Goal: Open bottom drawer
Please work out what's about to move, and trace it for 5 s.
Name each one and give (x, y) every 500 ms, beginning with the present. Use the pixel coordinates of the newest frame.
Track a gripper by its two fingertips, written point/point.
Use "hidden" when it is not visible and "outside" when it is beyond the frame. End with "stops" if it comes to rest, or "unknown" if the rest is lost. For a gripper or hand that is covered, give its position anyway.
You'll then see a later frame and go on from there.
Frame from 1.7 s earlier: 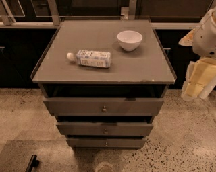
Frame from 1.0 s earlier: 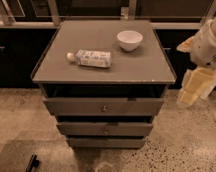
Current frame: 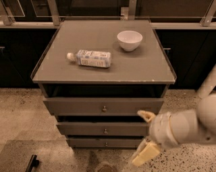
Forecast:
robot gripper with yellow fingers: (138, 113)/(134, 164) (137, 120)/(130, 168) (137, 122)/(128, 164) (137, 124)/(126, 159) (135, 128)/(125, 160) (135, 132)/(124, 162) (138, 135)/(123, 161) (138, 137)/(124, 158) (134, 140)/(126, 153) (130, 144)/(128, 148) (128, 145)/(127, 147)

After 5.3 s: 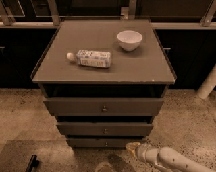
robot gripper with yellow fingers: (127, 145)/(126, 147) (128, 147)/(127, 148) (128, 147)/(128, 148) (127, 146)/(127, 148) (127, 144)/(127, 146) (126, 141)/(126, 143) (127, 135)/(127, 137) (127, 135)/(127, 137) (125, 136)/(125, 138) (124, 136)/(124, 138) (123, 136)/(123, 138)

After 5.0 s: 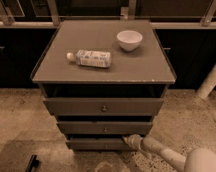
gray drawer with small metal knob: (106, 143) (106, 144) (106, 145) (106, 145) (106, 145) (106, 145) (106, 145) (106, 146) (106, 147) (106, 149) (105, 152)
robot gripper with yellow fingers: (123, 136)/(123, 138) (123, 137)/(123, 139) (125, 140)/(125, 142) (125, 139)/(124, 140) (124, 137)/(124, 139) (124, 137)/(124, 138) (123, 137)/(123, 138) (123, 139)/(123, 140) (125, 142)/(125, 143) (127, 146)/(127, 147) (130, 151)/(130, 153)

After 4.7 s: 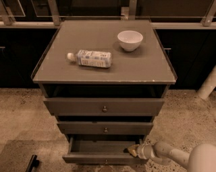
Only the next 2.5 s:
gray drawer with small metal knob: (106, 150) (105, 153) (105, 154) stops
robot gripper with yellow fingers: (128, 148)/(128, 149) (132, 152)/(131, 154) (134, 156)/(134, 157) (137, 155)/(137, 156) (139, 152)/(139, 154) (139, 152)/(139, 154)

